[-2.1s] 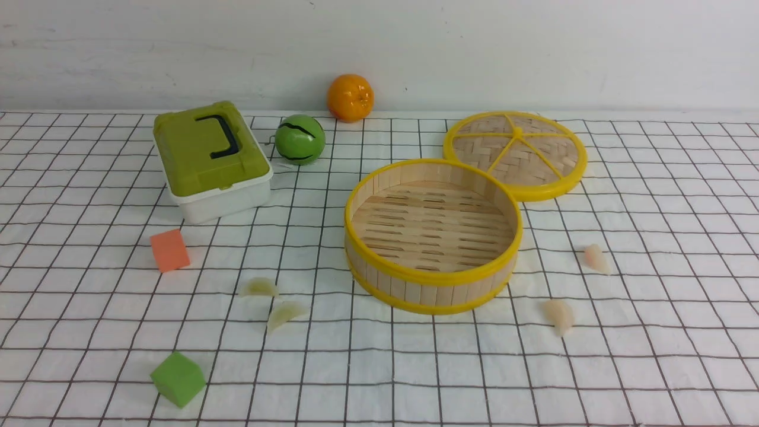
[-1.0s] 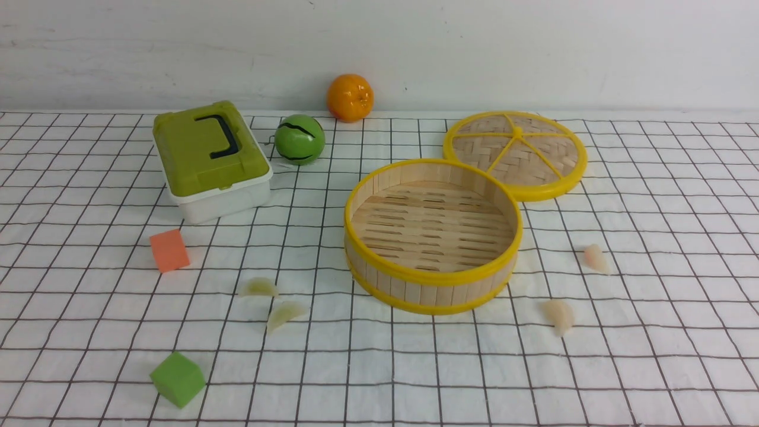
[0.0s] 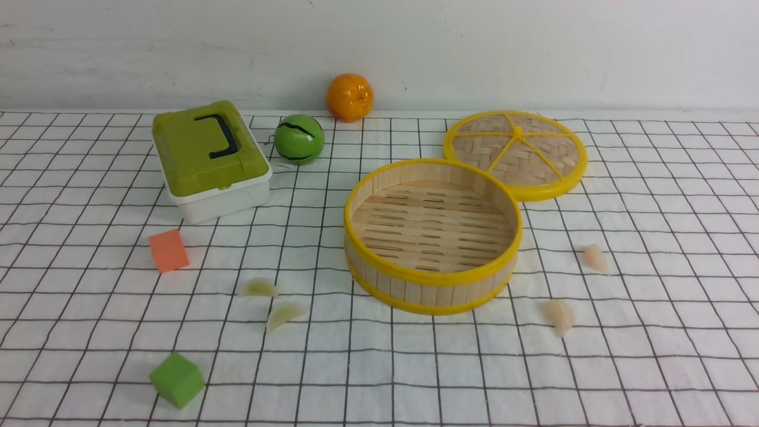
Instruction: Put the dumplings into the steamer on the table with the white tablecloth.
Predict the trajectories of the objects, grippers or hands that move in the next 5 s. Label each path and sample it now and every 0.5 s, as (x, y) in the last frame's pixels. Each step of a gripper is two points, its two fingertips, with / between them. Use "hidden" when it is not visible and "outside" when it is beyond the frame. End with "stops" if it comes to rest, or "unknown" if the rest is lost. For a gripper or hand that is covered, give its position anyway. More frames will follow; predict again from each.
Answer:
pale green dumpling: (285, 314) (285, 314) (285, 314) (284, 315) (306, 295) (361, 241) (390, 232) stops
robot's left gripper: outside (24, 212)/(24, 212) (264, 314)/(267, 314) (272, 294)/(303, 312) (277, 283)/(291, 287) (386, 194)/(399, 195) (373, 225)/(405, 226) (264, 199)/(297, 209) (244, 261)/(272, 277) (254, 277)/(266, 288) (263, 271)/(264, 271)
robot's right gripper: outside outside outside (708, 418)/(710, 417) (708, 413)/(711, 412) (706, 409)/(709, 408) (707, 406)/(710, 405) (704, 410)/(707, 408) stops

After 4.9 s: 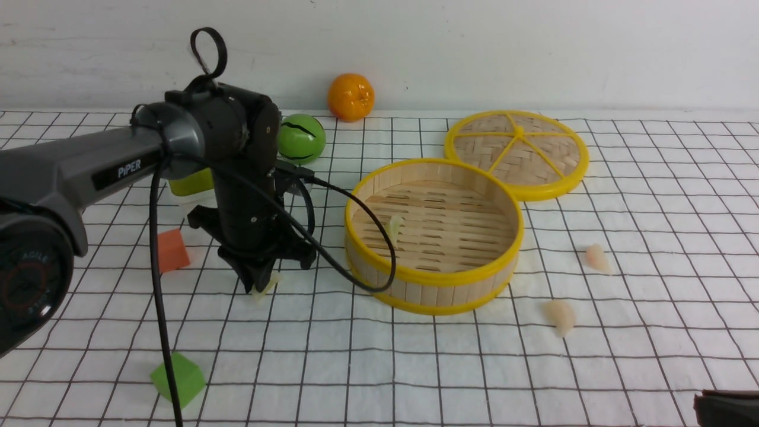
pale green dumpling: (266, 285) (266, 285) (266, 285) (277, 276) (355, 227) (428, 222) (426, 241) stops
cream dumpling: (559, 314) (559, 314) (559, 314) (559, 314) (559, 314) (559, 314) (559, 314) (559, 314) (561, 315) (577, 319) (496, 242)
robot's left gripper: (257, 281)/(264, 284) (300, 200)/(300, 200) (265, 274)/(292, 282) (280, 259)/(280, 259) (314, 228)/(314, 228) (435, 211)/(435, 211) (427, 215)/(441, 223) (414, 29)/(420, 31) (174, 166)/(174, 166) outside outside
robot's right gripper: (700, 411)/(705, 408) (699, 410)/(705, 408) (698, 409)/(705, 406) (698, 409)/(705, 406) (697, 408)/(705, 404) (696, 409)/(705, 406) (693, 421)/(702, 417) (655, 343)/(681, 338) (562, 293)/(587, 286) (564, 311)/(580, 307) (497, 210)/(512, 206)

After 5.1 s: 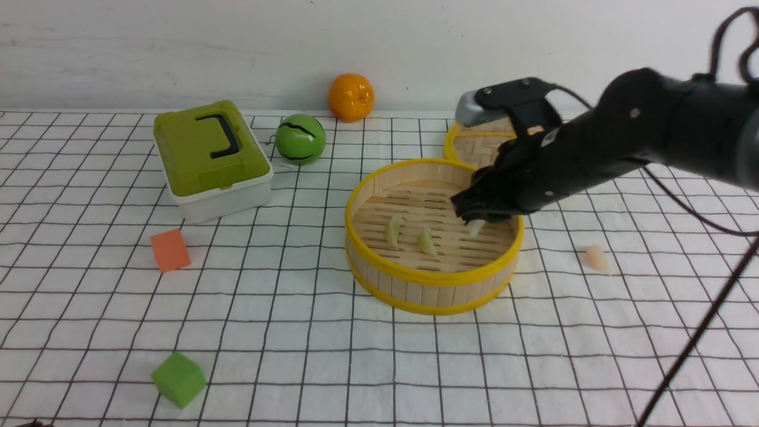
cream dumpling: (474, 223) (449, 241) stops
pale pink dumpling: (594, 257) (594, 257) (595, 257) (596, 256) (587, 253) (542, 246) (497, 238) (470, 234) stops
robot's right gripper: (467, 210)/(482, 206) (443, 236)/(459, 231) (543, 166)/(576, 155) (578, 264)/(606, 257) (574, 227)/(588, 225) (460, 222)/(473, 219) (466, 210)/(490, 202) (711, 72)/(711, 72) (758, 371)/(758, 371) outside outside

